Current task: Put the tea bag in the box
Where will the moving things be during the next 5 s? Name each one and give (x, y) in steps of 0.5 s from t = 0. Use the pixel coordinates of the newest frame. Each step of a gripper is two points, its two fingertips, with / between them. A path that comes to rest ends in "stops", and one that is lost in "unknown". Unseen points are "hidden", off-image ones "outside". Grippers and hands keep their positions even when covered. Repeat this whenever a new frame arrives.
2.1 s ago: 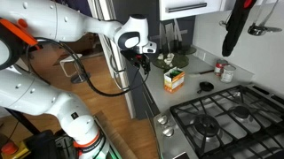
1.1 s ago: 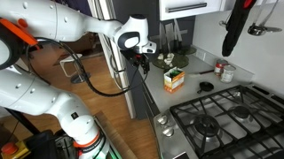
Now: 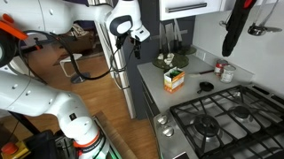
gripper: (139, 59)/(140, 50) (142, 49)/(144, 39) (145, 33)/(148, 21) (145, 33)/(148, 21) (158, 19)/(162, 4) (170, 15)/outside (180, 17)/(186, 2) (191, 11)/outside (189, 10)/outside (194, 9)/outside (200, 5)/outside

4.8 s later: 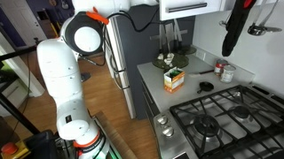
green tea bag: hidden hidden hidden hidden hidden hidden hidden hidden (163, 63) (167, 64) (174, 68)
gripper: (199, 6)/outside (200, 2)/outside outside outside (182, 6)/(182, 5) (171, 27)/(171, 26) (170, 33)/(171, 33) (163, 45)/(163, 45) (165, 63)/(165, 63) (167, 64)/(167, 63) (175, 67)/(175, 66)

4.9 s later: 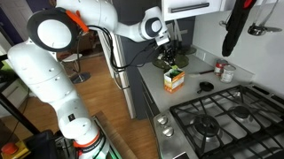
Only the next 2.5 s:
green tea bag: (174, 67) (174, 71) (173, 73) hidden hidden hidden
gripper: (174, 65)/(174, 65) (174, 69)/(174, 69) (172, 71)/(172, 71) (173, 75)/(173, 75) (173, 77)/(174, 77) (174, 75)/(179, 71)

